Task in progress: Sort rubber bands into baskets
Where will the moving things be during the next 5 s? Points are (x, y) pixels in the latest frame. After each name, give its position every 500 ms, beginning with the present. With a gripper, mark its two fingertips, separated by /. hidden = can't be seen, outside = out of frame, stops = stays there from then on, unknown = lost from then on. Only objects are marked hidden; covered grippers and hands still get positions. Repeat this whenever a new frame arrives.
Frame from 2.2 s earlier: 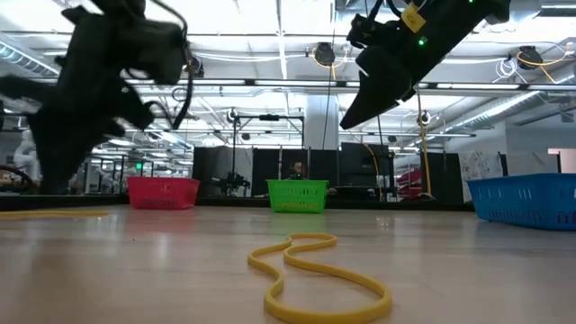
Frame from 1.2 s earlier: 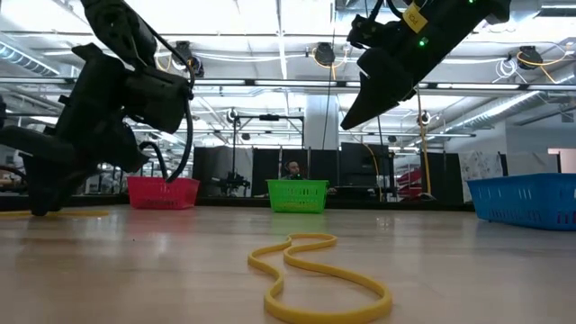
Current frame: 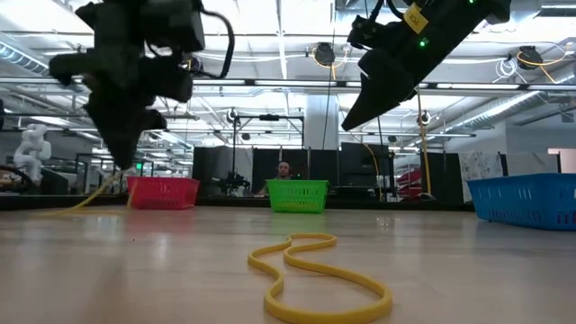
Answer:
yellow rubber band: (95, 197) (195, 169) (268, 138) (274, 133) (291, 155) (300, 179) (298, 204) (298, 204) (298, 204) (298, 204) hidden
robot's left gripper: (122, 168)/(122, 168) (195, 115)/(195, 115) (256, 84)/(256, 84) (271, 85)/(271, 85) (285, 123)/(285, 123) (291, 147)/(292, 147) (284, 152)/(288, 151) (252, 148)/(251, 145) (246, 137)/(237, 132) (296, 142)/(279, 147) (306, 222)/(289, 227)
robot's right gripper: (344, 128)/(348, 127) (344, 128)/(348, 127) (344, 128)/(347, 127) (344, 128)/(347, 127) (344, 128)/(349, 125) (344, 130)/(349, 127) (346, 132)/(351, 128) (341, 138)/(344, 138) (374, 121)/(368, 128) (381, 113)/(373, 121) (384, 116)/(375, 123)

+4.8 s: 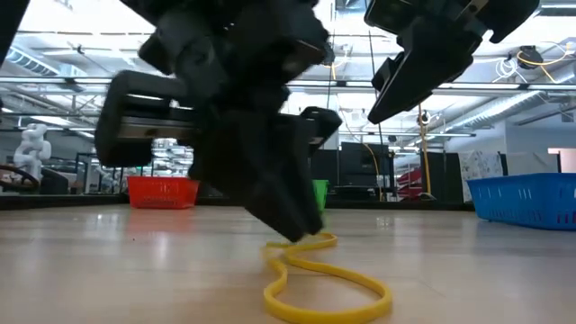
yellow rubber band: (323, 278) (325, 278) (327, 277) (317, 216) (279, 133) (290, 143) (298, 162) (298, 190) (298, 202) stops
robot's left gripper: (308, 227)/(290, 232) (292, 242)/(274, 246) (276, 255)/(275, 256) (277, 120)/(277, 120) (276, 60)/(276, 60) (289, 93)/(289, 93) (297, 130)/(297, 130) (299, 148)/(299, 149) (253, 134)/(252, 135) (177, 111)/(174, 107) (203, 76)/(197, 67)
robot's right gripper: (380, 112)/(372, 121) (384, 116)/(375, 123) (383, 116)/(374, 123) (388, 121)/(379, 128) (370, 113)/(363, 119) (341, 115)/(341, 114) (337, 125)/(340, 123) (337, 125)/(340, 123) (351, 137)/(353, 134) (367, 126)/(367, 126) (386, 103)/(385, 105)

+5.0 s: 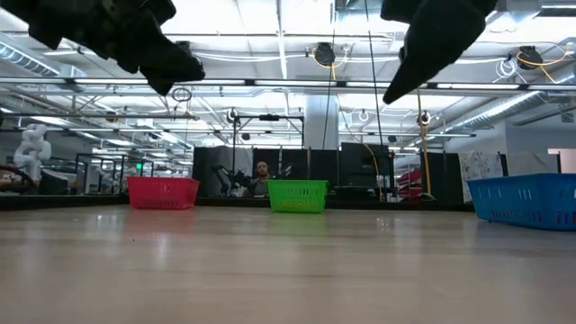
robot's left gripper: (203, 76)/(197, 67) (193, 94)/(188, 89) (178, 57)/(174, 51) (167, 85)/(163, 79) (163, 120)/(161, 116) (160, 127)/(158, 124) stops
robot's right gripper: (386, 103)/(385, 105) (423, 82)/(420, 89) (456, 103)/(452, 109) (456, 102)/(456, 103) stops

